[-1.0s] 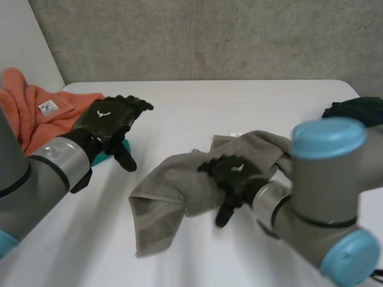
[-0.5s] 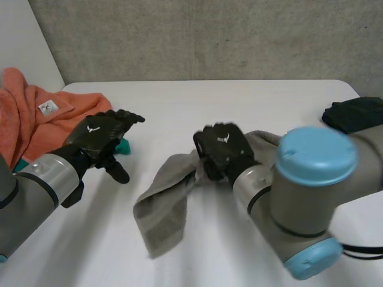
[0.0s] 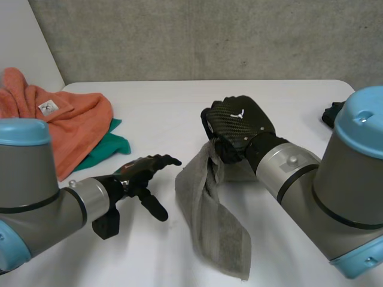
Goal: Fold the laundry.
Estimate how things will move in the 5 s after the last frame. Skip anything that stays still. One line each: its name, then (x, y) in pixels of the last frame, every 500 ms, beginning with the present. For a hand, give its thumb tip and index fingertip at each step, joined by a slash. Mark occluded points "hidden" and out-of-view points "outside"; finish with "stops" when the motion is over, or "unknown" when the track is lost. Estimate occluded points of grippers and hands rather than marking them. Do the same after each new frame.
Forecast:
gray towel: (221, 194) (218, 182) (212, 174) (205, 175) (199, 178) (193, 182) (199, 162) (208, 135) (215, 119) (212, 145) (211, 145)
left robot hand: (165, 218)/(180, 163) (180, 181)/(188, 147) (175, 156)/(179, 135) (161, 163)/(166, 141) (152, 187)/(157, 159) (143, 211)/(148, 176) (137, 186)/(143, 158) (133, 148)/(138, 130) (129, 122)/(134, 112) (126, 139)/(130, 130) (124, 143)/(128, 134)
right robot hand: (220, 154)/(212, 141) (227, 140)/(217, 126) (229, 118)/(219, 107) (226, 119)/(218, 107) (220, 137)/(216, 120) (215, 155)/(214, 134) (227, 140)/(224, 121) (245, 116)/(237, 102) (260, 110)/(250, 92) (266, 171)/(262, 120) (267, 184)/(266, 158)

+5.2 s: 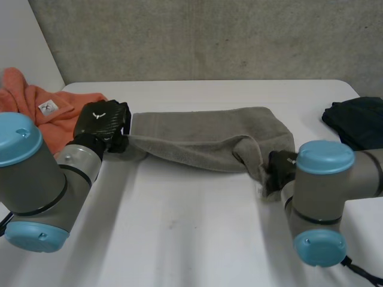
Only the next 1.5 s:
gray towel: (211, 145) (208, 141) (205, 100) (197, 15)
left robot hand: (123, 145)/(127, 135) (93, 126)/(100, 116) (101, 135)/(109, 126) outside
right robot hand: (267, 189)/(268, 173) (326, 123)/(319, 114) (321, 132)/(312, 123) outside

